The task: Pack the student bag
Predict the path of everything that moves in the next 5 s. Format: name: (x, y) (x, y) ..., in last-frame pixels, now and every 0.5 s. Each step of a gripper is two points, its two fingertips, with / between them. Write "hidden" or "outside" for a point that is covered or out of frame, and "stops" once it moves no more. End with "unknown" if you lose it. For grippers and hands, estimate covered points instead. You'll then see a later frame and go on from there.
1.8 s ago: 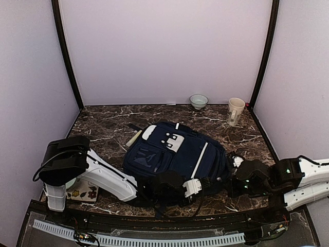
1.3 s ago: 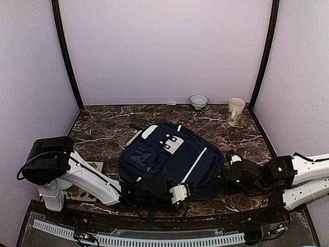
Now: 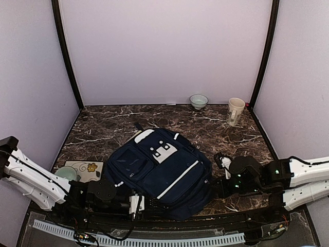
navy blue backpack: (159, 173) (159, 173) (158, 173) (158, 172) (158, 172) (157, 173) (157, 175) (161, 187) (163, 196) (159, 189) (153, 183)
left gripper: (164, 206)/(164, 209) (186, 197)/(186, 202) (207, 189)/(207, 195) (213, 185)/(213, 190) (212, 182)/(213, 187) (203, 191)/(203, 196) (198, 202)/(198, 206) (186, 224)/(186, 227) (175, 241)/(174, 244) (168, 232)/(167, 236) (151, 218)/(151, 221)
right gripper: (208, 183)/(209, 187) (209, 183)/(210, 187) (210, 183)/(210, 186) (210, 183)/(210, 186) (210, 182)/(210, 186) (210, 181)/(210, 185) (210, 182)/(210, 186) (214, 179)/(215, 185) (218, 174)/(219, 181) (210, 174)/(212, 179) (195, 192)/(196, 197)

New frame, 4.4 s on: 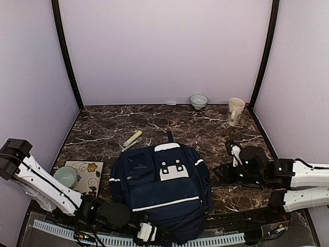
navy blue backpack: (161, 191) (154, 184) (150, 180) (149, 180) (149, 180) (148, 176) (156, 174) (164, 173) (158, 171) (158, 174) (159, 174)
pale yellow highlighter: (133, 138) (132, 137) (132, 136) (132, 136) (132, 136) (132, 133) (132, 132) stops
thin white pen: (132, 145) (130, 141) (129, 138) (129, 138) (129, 138) (129, 136) stops
black marker with blue cap: (134, 150) hidden hidden hidden hidden hidden hidden (129, 137) hidden hidden (128, 137)
left gripper: (172, 236)/(172, 240) (155, 221)/(155, 225) (144, 211)/(144, 215) (144, 211)/(144, 215) (144, 211)/(144, 215) (145, 204)/(145, 207) (161, 201)/(161, 205) (177, 200)/(177, 204) (162, 198)/(162, 202) (160, 203)/(160, 207) (168, 206)/(168, 211)
right gripper: (214, 169)/(216, 175) (199, 187)/(200, 192) (187, 200)/(188, 204) (185, 201)/(186, 204) (185, 199)/(186, 202) (187, 188)/(188, 192) (200, 180)/(200, 183) (212, 176)/(212, 179) (203, 177)/(204, 180) stops

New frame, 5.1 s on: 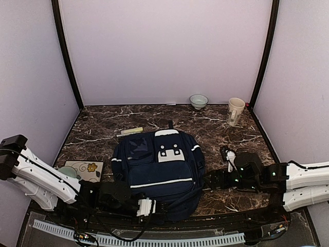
navy blue backpack: (159, 174) (160, 175) (161, 176) (161, 176) (162, 176) (165, 172) (178, 168) (185, 163) stops
left gripper: (170, 207)/(169, 211) (175, 205)/(175, 211) (154, 181)/(154, 189) (129, 164)/(129, 173) (123, 163)/(123, 170) (126, 155)/(126, 160) (150, 143)/(149, 148) (176, 134)/(174, 138) (184, 129)/(180, 137) (181, 149)/(177, 159) (179, 173)/(175, 183)
right gripper: (204, 176)/(205, 183) (198, 164)/(199, 171) (194, 157)/(195, 163) (194, 156)/(195, 162) (196, 156)/(197, 162) (202, 154)/(203, 159) (218, 159)/(218, 164) (222, 171)/(222, 176) (209, 177)/(210, 186) (206, 180)/(207, 189) (201, 183)/(203, 191)

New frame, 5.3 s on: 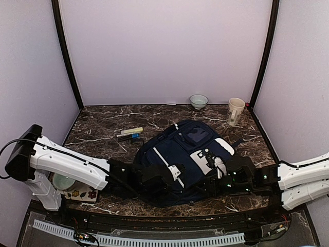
left gripper: (181, 186)/(177, 193) (184, 193)/(182, 198) (183, 194)/(181, 199) (162, 173)/(163, 188) (153, 169)/(155, 184) (144, 165)/(148, 182) (142, 164)/(146, 180) (139, 162)/(144, 178) (136, 161)/(143, 178) (143, 162)/(151, 180) (154, 165)/(161, 181)
right gripper: (194, 186)/(196, 193) (190, 190)/(192, 196) (185, 191)/(187, 197) (175, 185)/(177, 192) (166, 182)/(168, 189) (157, 180)/(158, 186) (155, 180)/(156, 186) (154, 181)/(155, 187) (152, 180)/(154, 186) (163, 172)/(165, 177) (169, 167)/(171, 171)

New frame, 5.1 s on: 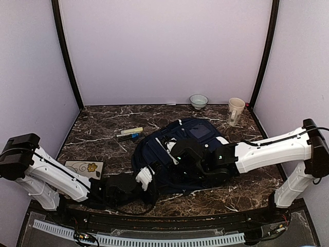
left gripper: (157, 166)/(163, 181) (165, 165)/(171, 179) (170, 164)/(175, 177) (170, 166)/(175, 177) (168, 169)/(174, 179) (170, 169)/(175, 177) (163, 169)/(169, 178) (155, 171)/(162, 181) (168, 175)/(174, 183) (163, 171)/(171, 181) (149, 171)/(160, 183)
right gripper: (170, 166)/(172, 170) (170, 165)/(172, 170) (171, 164)/(173, 169) (172, 164)/(174, 168) (172, 164)/(174, 168) (173, 163)/(175, 168) (172, 163)/(174, 168) (172, 162)/(174, 167) (170, 159)/(172, 164) (174, 165)/(177, 170) (179, 173)/(182, 182)

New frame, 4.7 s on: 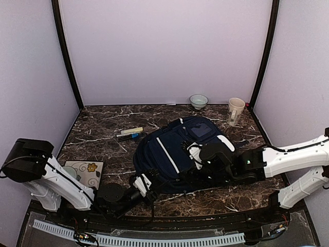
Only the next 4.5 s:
left gripper: (155, 172)/(166, 183) (143, 171)/(156, 183) (135, 170)/(149, 183) (134, 170)/(147, 182) (145, 170)/(156, 181) (156, 170)/(164, 179) (166, 170)/(172, 178) (172, 170)/(176, 177) stops
right gripper: (180, 174)/(183, 179) (177, 173)/(181, 184) (175, 172)/(179, 186) (171, 174)/(176, 186) (171, 170)/(175, 183) (170, 167)/(174, 179) (170, 164)/(174, 176) stops

